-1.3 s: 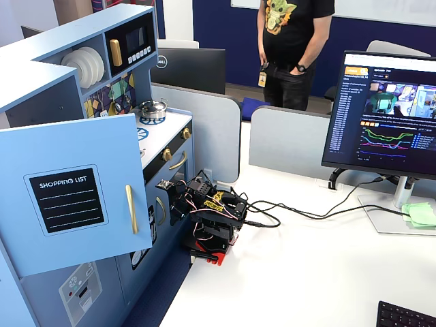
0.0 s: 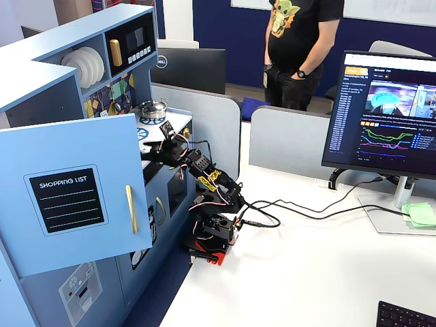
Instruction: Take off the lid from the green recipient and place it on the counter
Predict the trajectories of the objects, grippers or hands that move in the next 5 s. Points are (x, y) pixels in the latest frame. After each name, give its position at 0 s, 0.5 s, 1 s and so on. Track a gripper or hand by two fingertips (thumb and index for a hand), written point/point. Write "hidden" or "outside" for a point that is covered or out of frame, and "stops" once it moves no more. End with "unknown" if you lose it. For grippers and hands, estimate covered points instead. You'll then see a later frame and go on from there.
green lid: hidden hidden hidden hidden hidden (132, 109) (143, 121) (143, 132) (144, 136) stops
black robot gripper: (143, 144)/(136, 157) (129, 135)/(127, 149) (127, 135)/(124, 148) (127, 138)/(123, 146) (129, 126)/(126, 129) (141, 111)/(138, 113) (148, 123)/(145, 125) (146, 133)/(143, 135) (149, 160)/(147, 162) (155, 198)/(155, 201) (159, 221)/(160, 225)
human hand on the left: (270, 65)/(267, 69) (281, 68)/(277, 72) (280, 69)/(277, 73) (278, 70)/(275, 73) (277, 69)/(275, 73) (277, 71)/(274, 74) (276, 72)/(274, 76) stops
human hand on the right: (292, 77)/(292, 82) (303, 80)/(304, 86) (303, 82)/(304, 89) (301, 84)/(301, 90) (299, 84)/(300, 90) (299, 84)/(300, 90) (299, 85)/(299, 92) (298, 86)/(299, 92) stops

